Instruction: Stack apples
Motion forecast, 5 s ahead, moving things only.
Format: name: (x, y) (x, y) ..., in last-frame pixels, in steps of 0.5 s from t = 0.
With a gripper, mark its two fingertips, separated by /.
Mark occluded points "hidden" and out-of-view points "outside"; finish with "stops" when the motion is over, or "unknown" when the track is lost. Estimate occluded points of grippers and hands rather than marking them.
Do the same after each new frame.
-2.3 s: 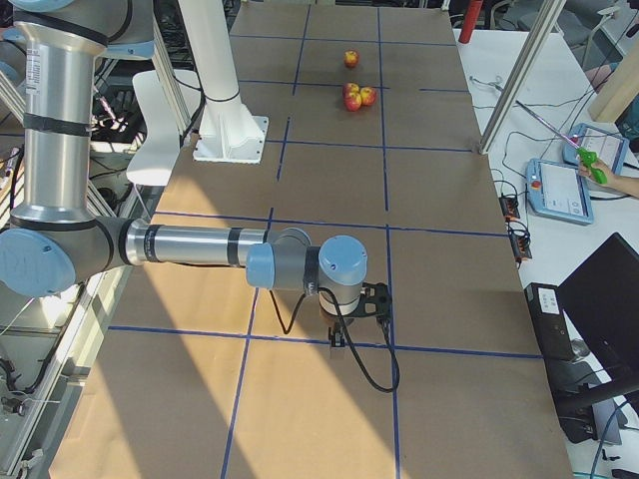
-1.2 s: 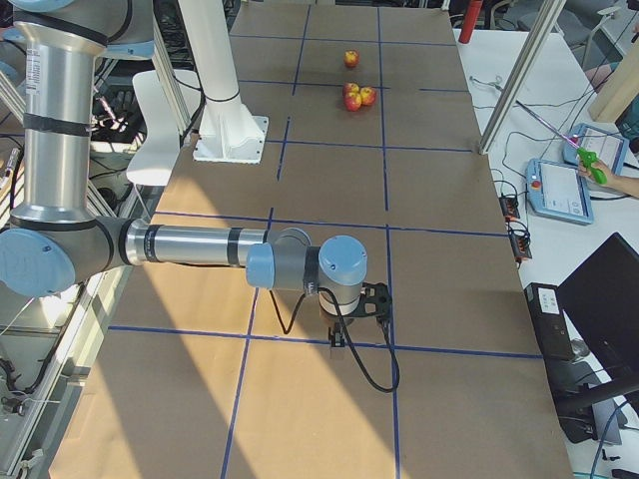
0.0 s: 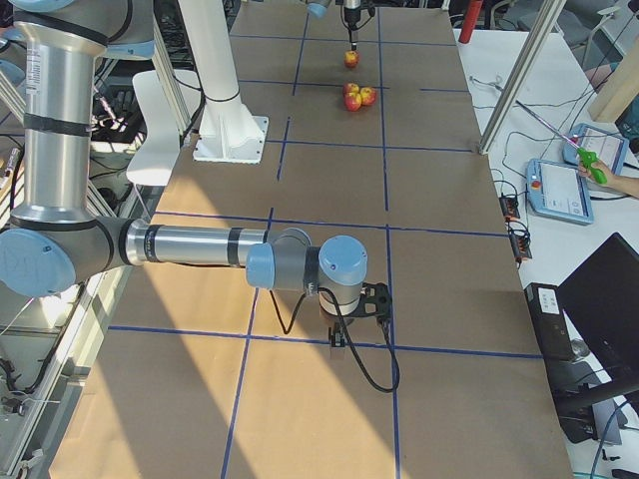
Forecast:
red-yellow apple: (351, 59) (351, 59) (351, 59) (352, 57) (352, 56) (354, 62) (358, 74) (358, 79) (357, 82) stops
robot's left gripper: (349, 53)/(350, 60) (347, 59)/(349, 66) (349, 62)/(351, 70) (347, 66)/(349, 74) (348, 65)/(349, 72) (353, 62)/(355, 67) (355, 80)/(358, 86) (353, 90)/(356, 96) stops

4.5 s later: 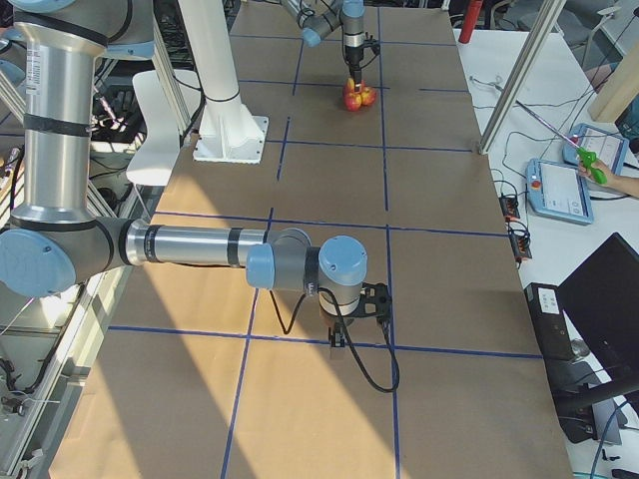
robot's left gripper: (352, 92)/(354, 99) (351, 91)/(354, 99) (353, 85)/(357, 93) (362, 61)/(364, 69) (363, 27)/(361, 36) (360, 3)/(356, 12) outside outside stops

